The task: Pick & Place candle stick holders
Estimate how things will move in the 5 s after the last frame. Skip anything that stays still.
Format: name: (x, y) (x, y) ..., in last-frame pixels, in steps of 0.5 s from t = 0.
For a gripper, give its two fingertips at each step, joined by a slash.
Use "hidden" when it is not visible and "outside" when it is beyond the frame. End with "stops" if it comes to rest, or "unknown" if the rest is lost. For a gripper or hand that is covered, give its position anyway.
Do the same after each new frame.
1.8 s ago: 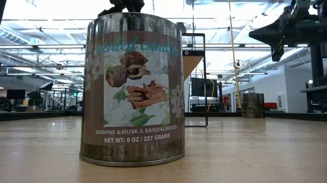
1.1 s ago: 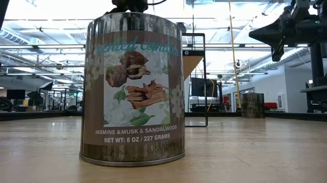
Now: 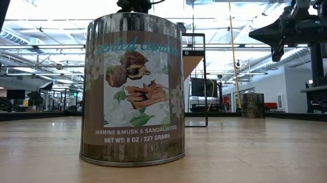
robot's left gripper: (139, 37)/(146, 32) (133, 15)/(139, 9) (134, 15)/(139, 9) (124, 18)/(127, 11) (106, 20)/(107, 12) (100, 25)/(101, 17) stops
robot's right gripper: (247, 40)/(247, 40) (247, 42)/(247, 42) (248, 33)/(248, 33) (241, 37)/(241, 37) (239, 61)/(239, 61) (247, 80)/(247, 80) (245, 86)/(249, 86) (247, 94)/(256, 94) (250, 95)/(259, 95) (249, 95)/(258, 95) (255, 99)/(264, 99)

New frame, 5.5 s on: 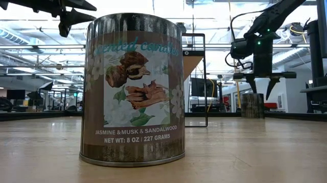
metallic candle tin with orange label: (252, 106) (251, 104) (250, 101) (247, 95) (239, 78) (220, 49) (202, 29) (188, 29) (181, 35) (178, 38) (177, 40)
robot's right gripper: (258, 105)/(267, 105) (263, 102)/(264, 102) (260, 101)/(260, 101) (254, 91)/(254, 91) (247, 79)/(247, 79) (227, 51)/(227, 51) (210, 29)/(210, 29) (189, 32)/(189, 32) (181, 39)/(181, 39) (179, 44)/(179, 44) (178, 44)/(178, 44)

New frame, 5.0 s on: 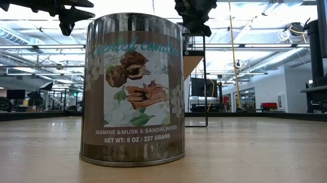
robot's left gripper: (96, 16)/(94, 7) (96, 16)/(94, 8) (96, 16)/(94, 8) (95, 16)/(94, 8) (96, 12)/(95, 4) (104, 8)/outside outside outside outside outside (126, 9)/outside
robot's right gripper: (178, 44)/(178, 44) (177, 46)/(177, 46) (173, 43)/(174, 44) (174, 38)/(175, 40) (198, 35)/(198, 35) (214, 26)/(214, 26) (230, 25)/(230, 25) (236, 29)/(236, 29) (241, 22)/(241, 22) (245, 23)/(245, 23) (256, 18)/(256, 18)

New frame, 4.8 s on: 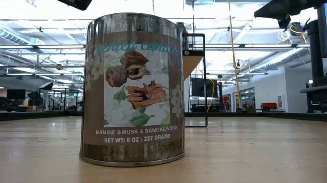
metallic candle tin with brown floral label: (133, 90) (133, 90) (133, 90) (133, 90) (133, 90) (133, 90) (133, 90) (133, 90) (133, 90) (163, 89) (187, 81)
robot's left gripper: (124, 7)/outside (119, 13)/outside (97, 15)/outside (102, 19)/(122, 4) (105, 19)/(126, 4) (111, 13)/outside (105, 41)/(130, 27) (108, 34)/(132, 20) (102, 49)/(125, 38) (112, 86)/(139, 73) (121, 89)/(144, 77)
robot's right gripper: (252, 20)/(252, 20) (264, 22)/(264, 22) (267, 29)/(267, 29) (265, 36)/(265, 36) (253, 46)/(253, 46) (251, 50)/(251, 50) stops

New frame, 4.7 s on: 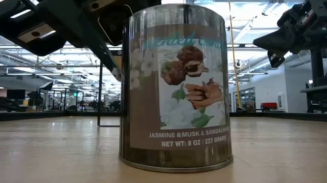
metallic candle tin with brown floral label: (176, 89) (195, 76) (214, 69) (226, 19) (196, 11) (165, 3) (153, 6) (152, 17) (151, 23) (150, 27) (150, 32)
robot's left gripper: (118, 89)/(146, 75) (133, 81)/(140, 78) (152, 80)/(153, 79) (169, 46)/(169, 46) (164, 1)/(164, 1) outside (128, 6)/(128, 6) (129, 11)/(129, 11) (133, 26)/(133, 26) (132, 29)/(132, 29) (134, 37)/(134, 37)
robot's right gripper: (251, 49)/(251, 49) (251, 49)/(251, 49) (251, 49)/(251, 49) (251, 49)/(251, 49) (251, 49)/(251, 49) (248, 52)/(248, 52) (247, 53)/(247, 53) (246, 55)/(246, 55) stops

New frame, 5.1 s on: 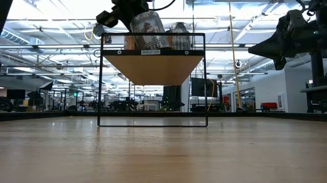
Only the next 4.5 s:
robot's left gripper: (134, 37)/(134, 37) (136, 36)/(137, 36) (136, 35)/(137, 34) (136, 34)/(137, 33) (137, 33)/(138, 32) (144, 22)/(145, 21) (120, 18)/(121, 17) (108, 6)/(109, 6) outside outside

